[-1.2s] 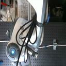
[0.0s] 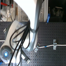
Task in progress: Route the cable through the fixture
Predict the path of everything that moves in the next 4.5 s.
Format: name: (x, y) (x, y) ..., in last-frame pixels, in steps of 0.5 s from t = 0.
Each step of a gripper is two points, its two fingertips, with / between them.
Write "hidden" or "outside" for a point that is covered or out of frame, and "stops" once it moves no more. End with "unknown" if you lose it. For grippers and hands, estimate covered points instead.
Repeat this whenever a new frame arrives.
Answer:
white cable with colored bands: (33, 46) (33, 46) (33, 46) (33, 46) (33, 46) (33, 46) (33, 46) (33, 46) (33, 47) (33, 47)
robot gripper: (22, 41)/(23, 42) (22, 41)/(23, 42) (21, 41)/(22, 42) (19, 41)/(20, 42) (20, 40)/(21, 42) (21, 39)/(22, 41) (22, 39)/(23, 40) (19, 42)/(20, 43) (18, 43)/(19, 45) (17, 45)/(18, 46)

